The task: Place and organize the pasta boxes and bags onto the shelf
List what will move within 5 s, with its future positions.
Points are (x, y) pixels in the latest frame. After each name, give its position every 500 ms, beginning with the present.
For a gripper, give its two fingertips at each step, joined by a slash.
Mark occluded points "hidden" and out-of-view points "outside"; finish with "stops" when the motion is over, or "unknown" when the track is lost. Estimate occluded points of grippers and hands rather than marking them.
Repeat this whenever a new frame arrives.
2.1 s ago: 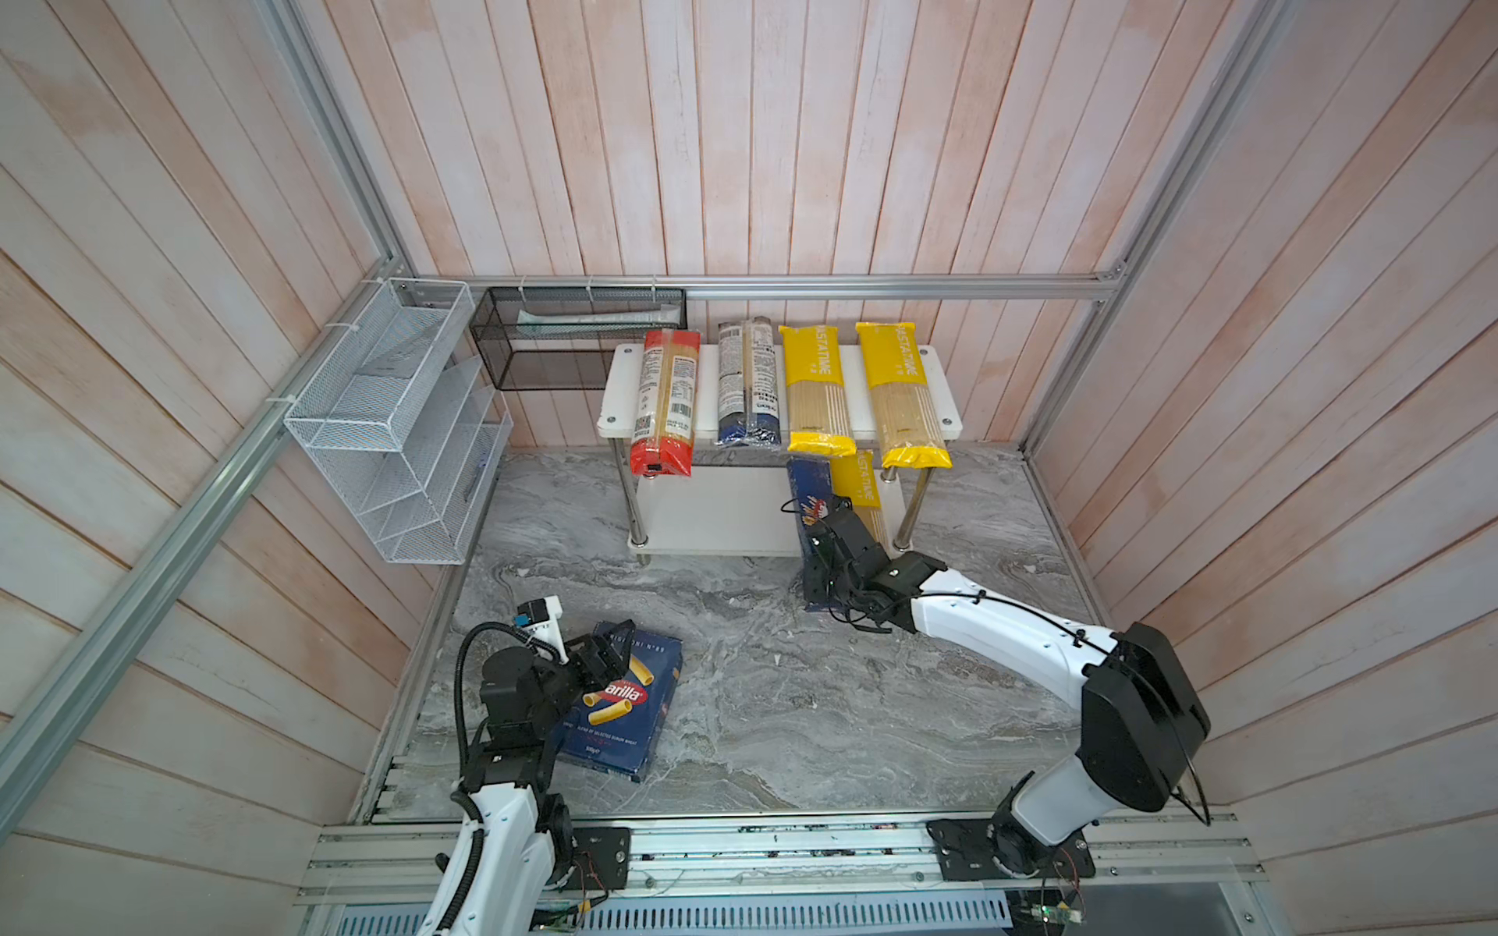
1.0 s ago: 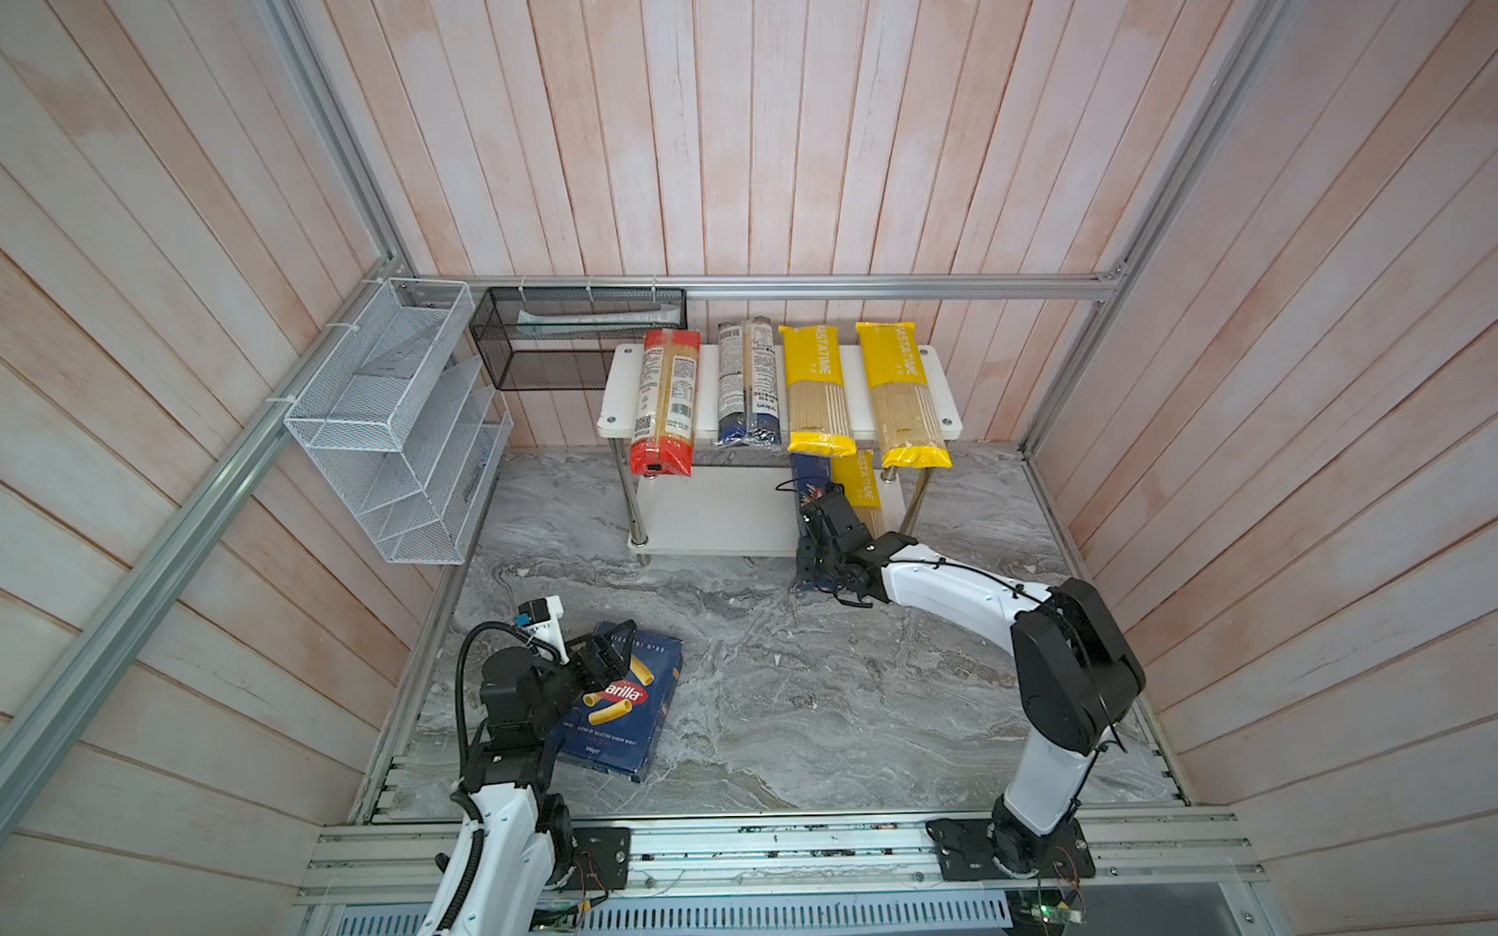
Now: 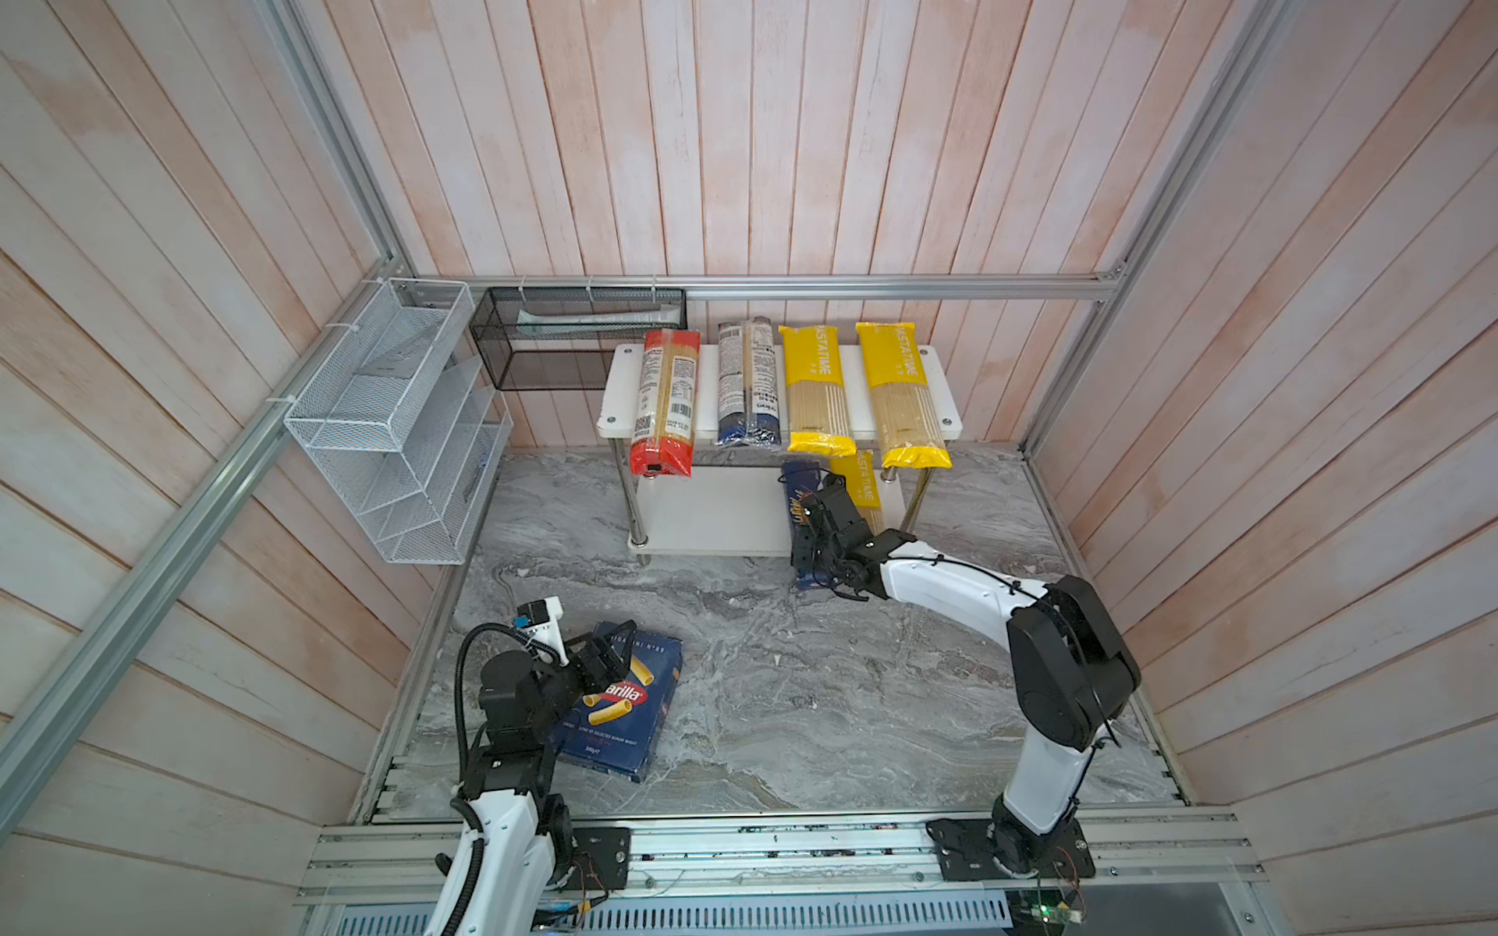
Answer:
wide blue Barilla pasta box: (618, 702) (618, 702) (618, 702) (618, 702) (618, 704) (627, 707) (632, 709) (632, 709) (634, 710) (646, 714) (653, 716)
robot's left gripper: (593, 635)/(633, 625) (593, 635)/(633, 625) (590, 639)/(630, 623) (581, 628)/(625, 603) (594, 632)/(642, 607) (632, 618)/(681, 600) (694, 579)/(745, 571) (616, 632)/(669, 604) (624, 631)/(675, 605) (703, 625)/(753, 610) (608, 636)/(660, 600)
robot's right gripper: (794, 541)/(826, 544) (798, 550)/(834, 554) (800, 598)/(834, 593) (810, 628)/(837, 617) (816, 640)/(840, 630) (823, 644)/(846, 635) (823, 661)/(845, 652) (775, 666)/(795, 652) (797, 665)/(818, 650) (798, 670)/(820, 656) (763, 693)/(784, 680)

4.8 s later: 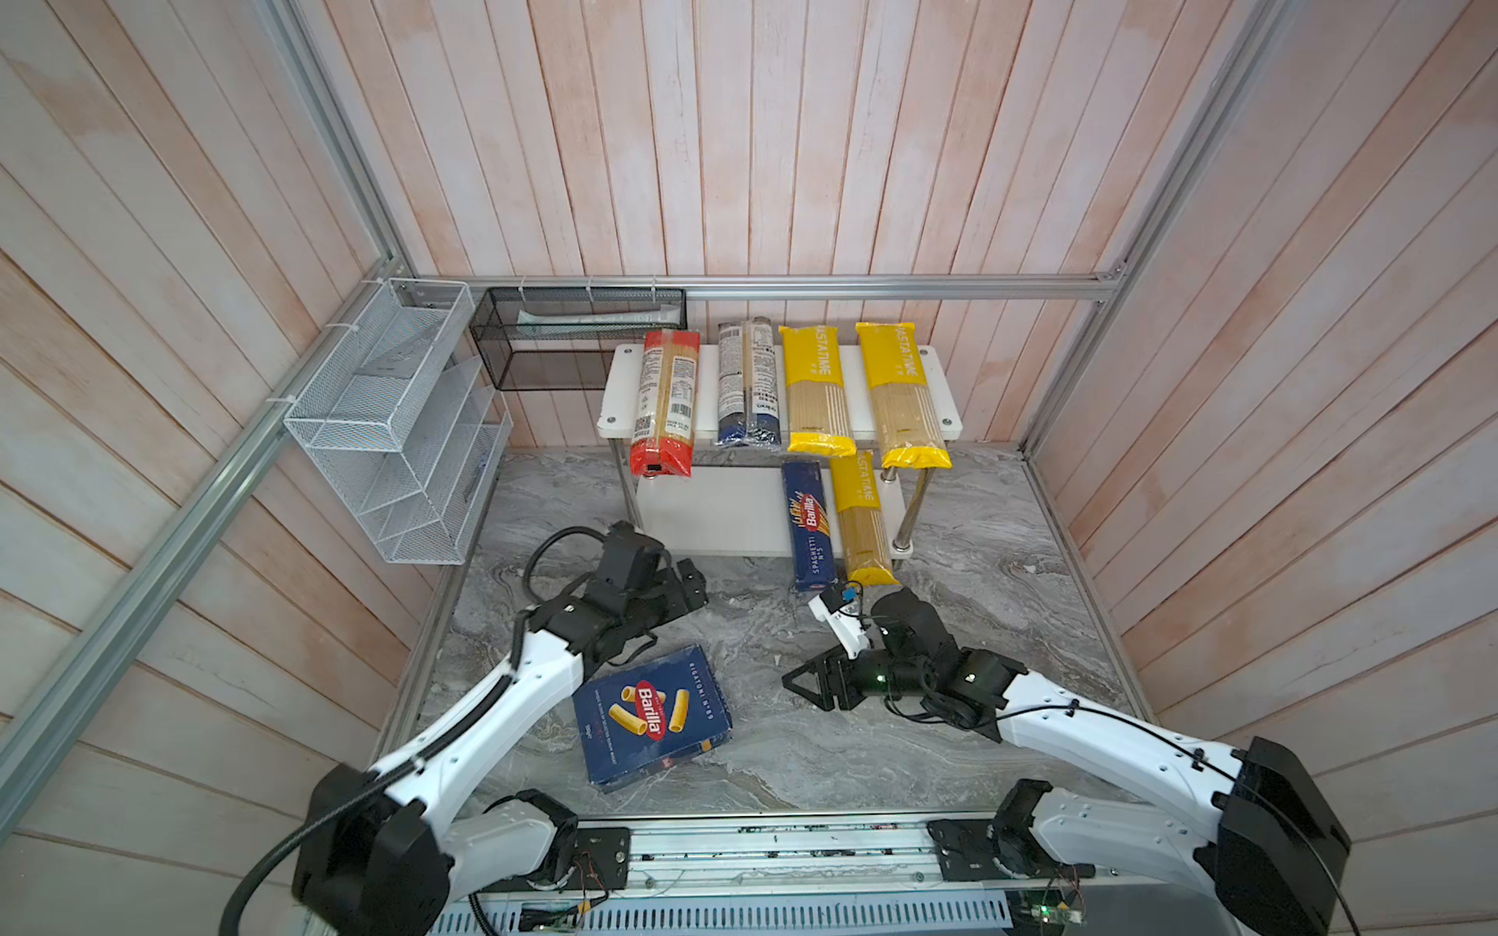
wide blue Barilla pasta box: (653, 716) (653, 716) (653, 716) (653, 716) (653, 716) (656, 715) (662, 711) (674, 702) (684, 690) (700, 666) (712, 639)
robot's left gripper: (651, 605)/(704, 581) (578, 696)/(633, 653) (551, 748)/(600, 693) (566, 725)/(614, 677) (577, 724)/(625, 680) (583, 725)/(632, 683) (593, 721)/(643, 683) (611, 709)/(663, 677) (625, 681)/(678, 654) (645, 632)/(697, 609) (653, 606)/(704, 584)
robot's right gripper: (784, 681)/(806, 668) (736, 683)/(757, 670) (727, 692)/(747, 681) (714, 687)/(734, 677) (704, 698)/(725, 687) (698, 700)/(719, 689) (695, 700)/(717, 690) (702, 693)/(725, 685) (713, 691)/(737, 683) (725, 683)/(750, 676) (735, 655)/(759, 650)

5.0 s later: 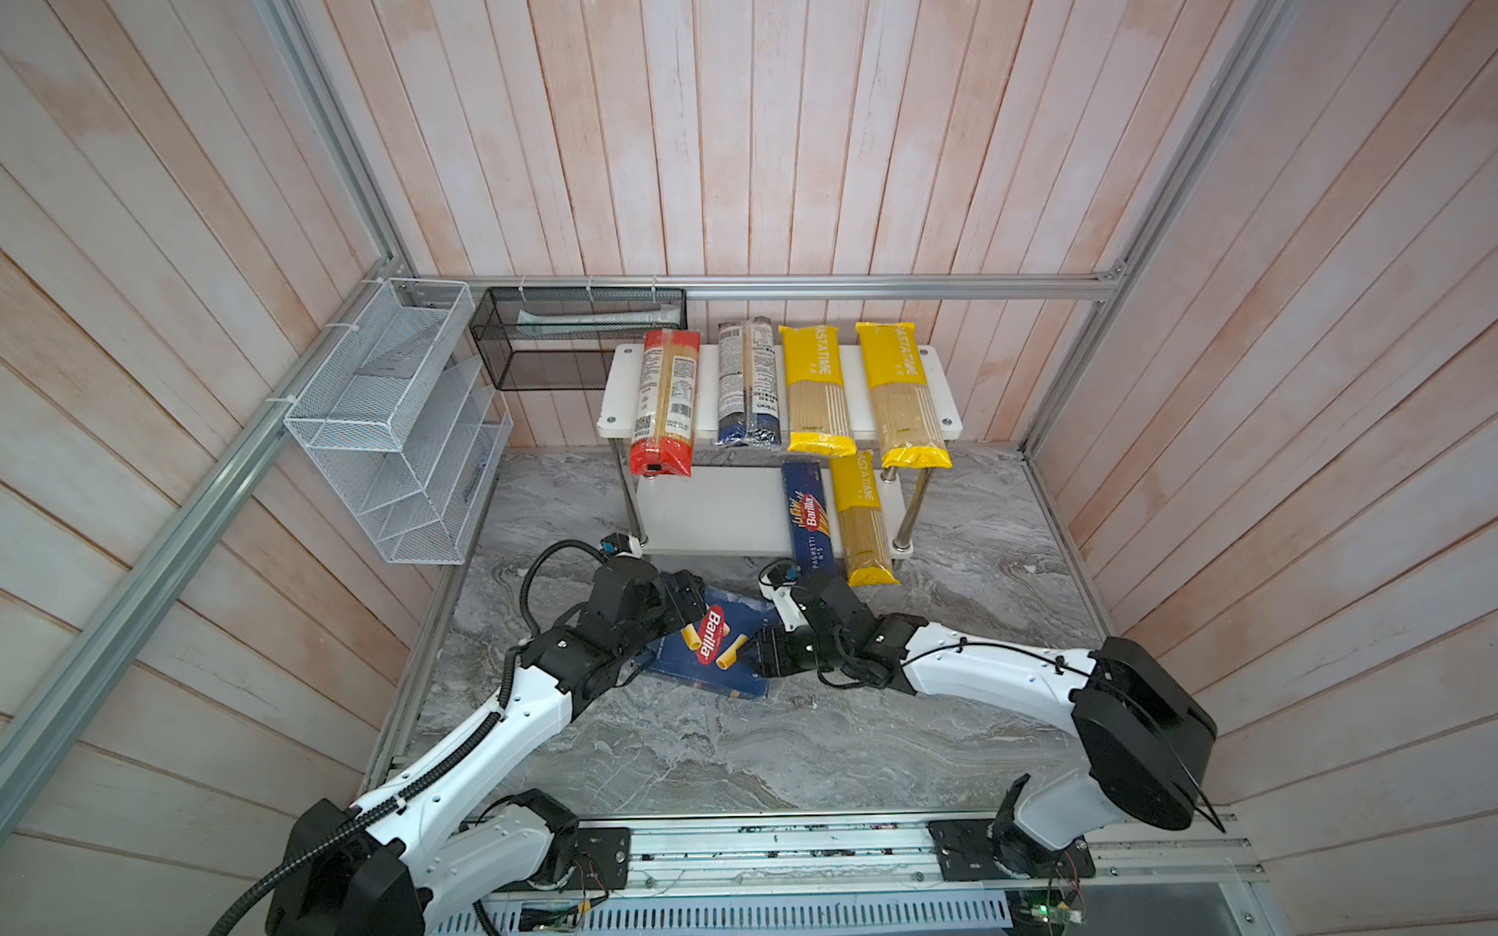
wide blue Barilla pasta box: (712, 639) (710, 607) (709, 580) (709, 565) (717, 556) (726, 549) (728, 536) stops
robot's left gripper: (653, 606)/(704, 584) (650, 589)/(700, 566) (652, 575)/(700, 552) (648, 554)/(693, 529) (661, 532)/(704, 508) (667, 517)/(710, 494) (670, 510)/(714, 490) (673, 499)/(716, 479) (664, 506)/(710, 488) (654, 524)/(703, 510) (623, 558)/(673, 540)
robot's right gripper: (735, 655)/(759, 650) (739, 612)/(762, 608) (737, 565)/(759, 562) (736, 555)/(758, 552) (751, 552)/(771, 553) (759, 541)/(779, 545) (763, 516)/(781, 522) (765, 509)/(784, 515) (767, 498)/(786, 505) (772, 508)/(794, 513) (761, 544)/(784, 545)

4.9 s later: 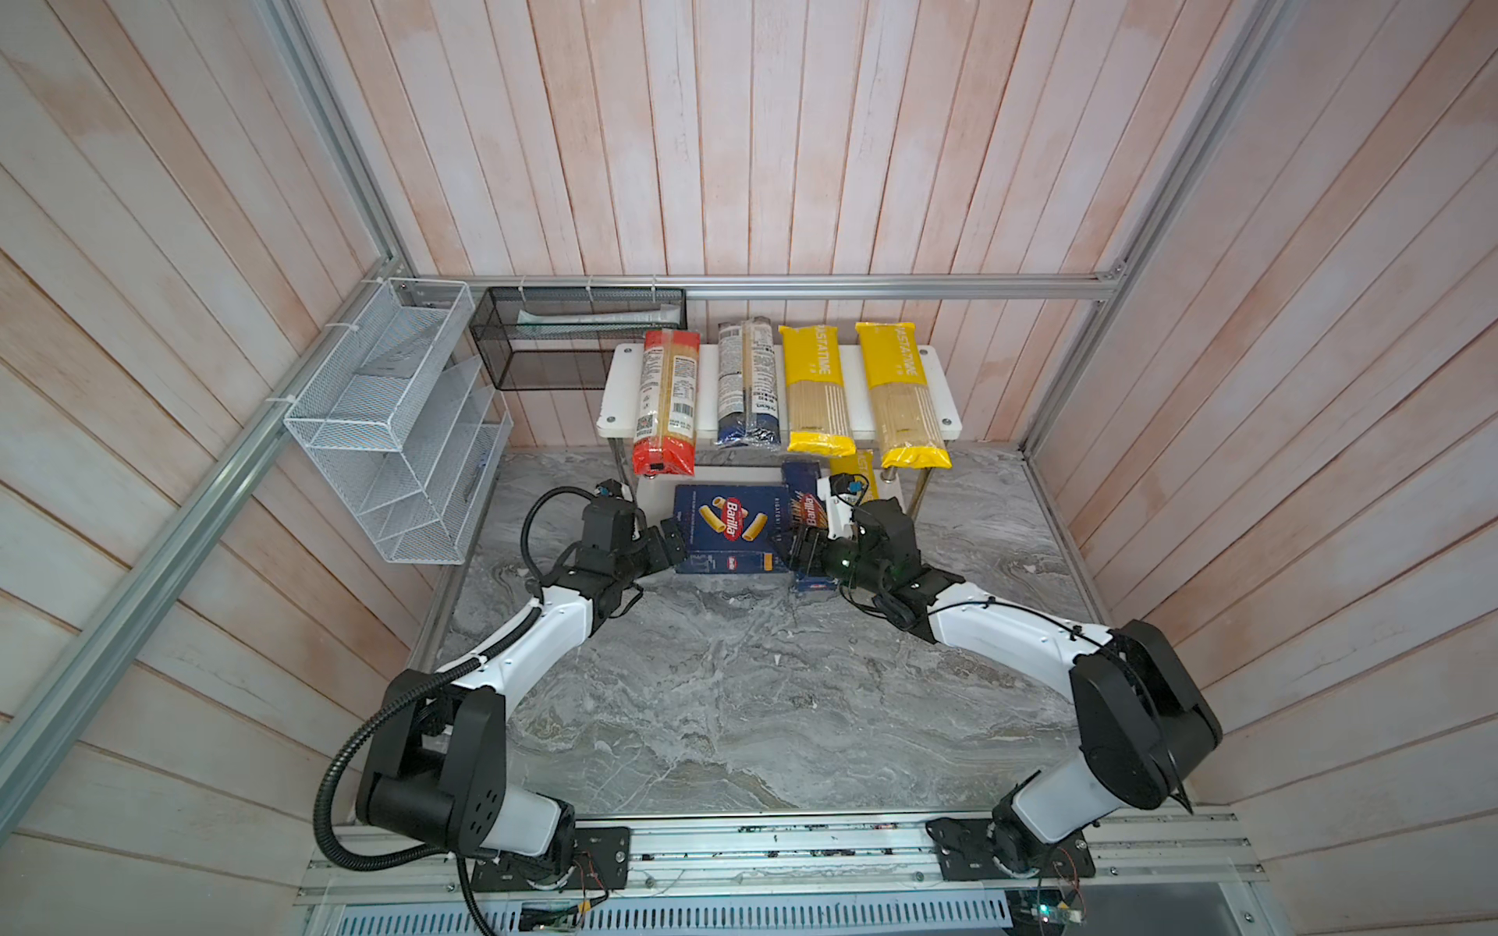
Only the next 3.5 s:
robot's left gripper: (631, 549)/(681, 532) (599, 590)/(651, 570) (588, 624)/(640, 602) (583, 629)/(636, 606) (575, 626)/(630, 604) (550, 602)/(609, 584) (535, 615)/(597, 604) (546, 571)/(604, 566)
robot's right gripper: (766, 536)/(789, 538) (743, 576)/(767, 574) (724, 583)/(747, 581) (693, 560)/(716, 559) (687, 539)/(709, 539) (745, 560)/(774, 556) (972, 574)/(1031, 593) (963, 580)/(1021, 592)

